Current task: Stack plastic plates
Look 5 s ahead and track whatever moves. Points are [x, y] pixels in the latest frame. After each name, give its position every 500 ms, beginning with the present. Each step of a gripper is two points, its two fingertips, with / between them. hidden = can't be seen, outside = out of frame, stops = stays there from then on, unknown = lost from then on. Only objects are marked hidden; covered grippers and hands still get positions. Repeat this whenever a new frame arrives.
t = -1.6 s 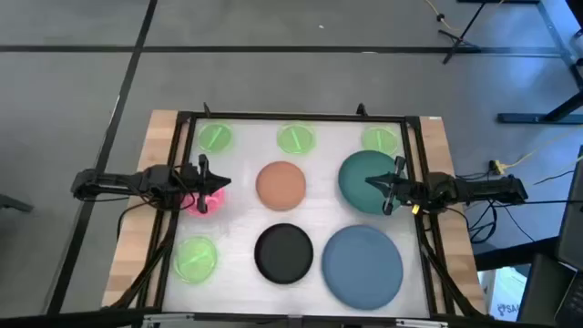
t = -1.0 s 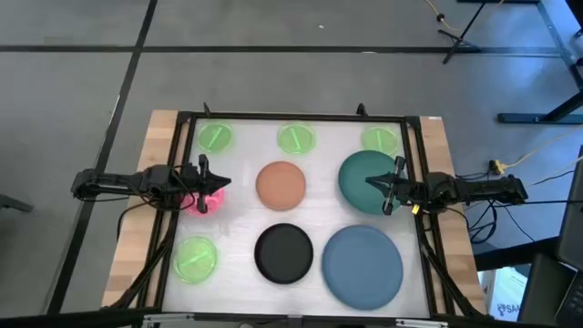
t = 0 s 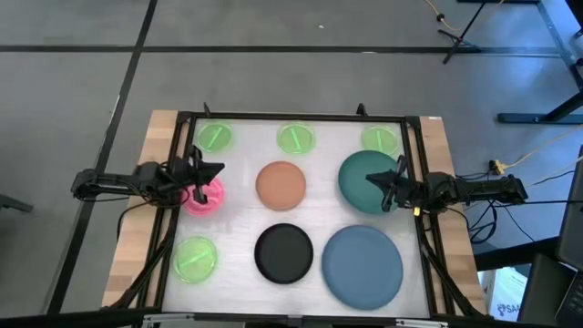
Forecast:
teal plate: [371, 182] [371, 182] [371, 182] [371, 182] [371, 182] [371, 182] [371, 176] [359, 171] [355, 193] [362, 227] [365, 243]
robot's left gripper: [224, 165]/[224, 165] [225, 169]/[225, 170] [224, 168]/[224, 168] [234, 165]/[234, 166] [231, 166]/[231, 166] [235, 168]/[235, 169] stops
robot's right gripper: [366, 178]/[367, 177] [365, 186]/[366, 184] [365, 180]/[365, 179] [349, 179]/[350, 177] [343, 195]/[346, 184] [349, 207]/[353, 196] [351, 201]/[352, 197] [350, 199]/[350, 198] [354, 220]/[354, 220] [376, 262]/[376, 262] [379, 288]/[379, 288]

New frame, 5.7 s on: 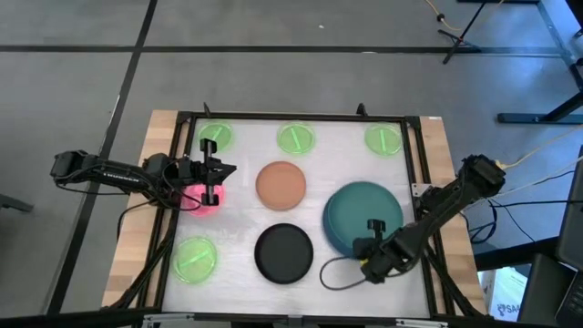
black plate: [283, 253] [283, 253] [283, 253] [283, 253] [283, 253] [292, 257] [306, 249] [321, 237] [341, 221] [363, 211] [362, 215]
robot's right gripper: [363, 251]/[363, 251] [359, 247]/[359, 242] [337, 229]/[339, 218] [306, 230]/[308, 220] [297, 234]/[299, 225] [299, 232]/[299, 229] [298, 227]/[298, 227] [307, 215]/[307, 215] [350, 191]/[350, 191] [373, 185]/[373, 185] [372, 192]/[375, 187]

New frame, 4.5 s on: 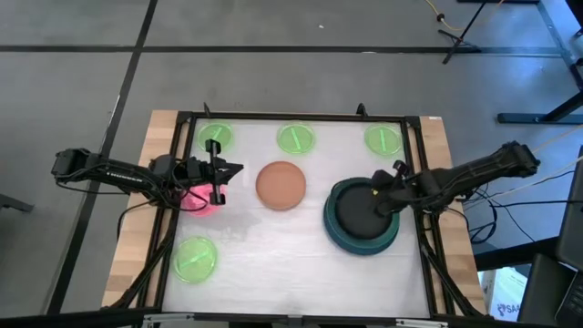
terracotta plate: [281, 186] [281, 186] [281, 186] [281, 186] [281, 186] [281, 186] [292, 185] [318, 191] [348, 204] [359, 211] [363, 214]
robot's left gripper: [243, 166]/[243, 166] [245, 167]/[245, 167] [273, 176]/[273, 176] [274, 196]/[274, 197] [269, 203]/[269, 204] [269, 203]/[269, 203] [268, 203]/[268, 204] [268, 204]/[268, 205] [268, 204]/[268, 205] [268, 204]/[268, 205] [276, 182]/[277, 190]
robot's right gripper: [373, 185]/[373, 185] [372, 192]/[375, 187] [344, 196]/[348, 185] [314, 209]/[315, 197] [292, 212]/[291, 201] [290, 210]/[290, 204] [291, 205]/[291, 205] [317, 213]/[317, 212] [353, 233]/[353, 233] [359, 235]/[360, 233] [342, 228]/[344, 216]

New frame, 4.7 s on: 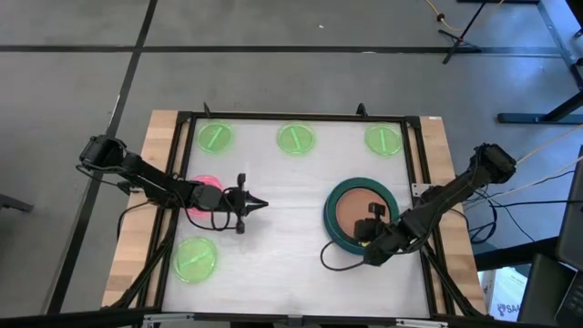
small translucent green plate: [296, 138] [296, 138] [296, 138] [296, 138] [296, 149] [304, 175] [307, 190] [307, 193] [324, 194] [358, 211] [363, 212]
robot's left gripper: [269, 203]/[269, 204] [280, 164]/[283, 174] [282, 154]/[282, 161] [285, 149]/[284, 154] [287, 156]/[287, 156] [295, 192]/[295, 192] [296, 211]/[296, 211] [296, 209]/[296, 211] [282, 213]/[279, 220] stops
robot's right gripper: [357, 237]/[358, 231] [338, 226]/[340, 213] [335, 213]/[339, 200] [329, 200]/[334, 188] [324, 195]/[328, 183] [314, 205]/[315, 193] [314, 213]/[314, 205] [314, 207]/[314, 207] [330, 213]/[330, 212] [360, 226]/[360, 225] [362, 228]/[363, 224]

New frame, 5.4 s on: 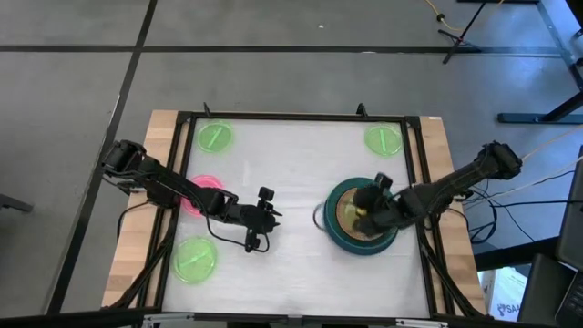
small translucent green plate: [383, 139] [383, 139] [383, 139] [383, 139] [383, 139] [383, 138] [383, 135] [376, 157] [369, 184] [363, 207] [362, 209]
robot's right gripper: [353, 202]/[358, 193] [360, 163]/[367, 156] [361, 148]/[369, 143] [366, 147]/[373, 143] [365, 151]/[372, 146] [365, 148]/[370, 144] [368, 145]/[368, 144] [360, 155]/[360, 155] [363, 190]/[363, 189] [367, 223]/[367, 222] [365, 221]/[365, 221]

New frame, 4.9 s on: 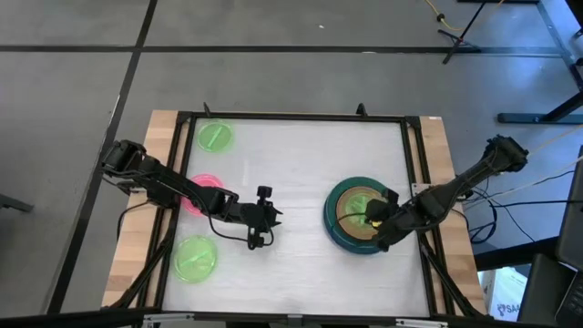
small pink plate: [202, 196] [202, 196] [202, 196] [202, 196] [212, 195] [236, 199] [260, 210] [280, 220] stops
robot's left gripper: [282, 214]/[281, 222] [264, 208]/[263, 216] [223, 202]/[226, 208] [214, 205]/[218, 211] [218, 210]/[218, 210] [242, 212]/[242, 212] [262, 230]/[262, 230] [267, 236]/[267, 236] stops
robot's right gripper: [366, 222]/[366, 222] [361, 226]/[364, 217] [358, 223]/[362, 212] [357, 222]/[361, 211] [356, 220]/[360, 210] [351, 221]/[354, 210] [329, 237]/[330, 219] [303, 237]/[302, 226] [297, 232]/[296, 227] stops

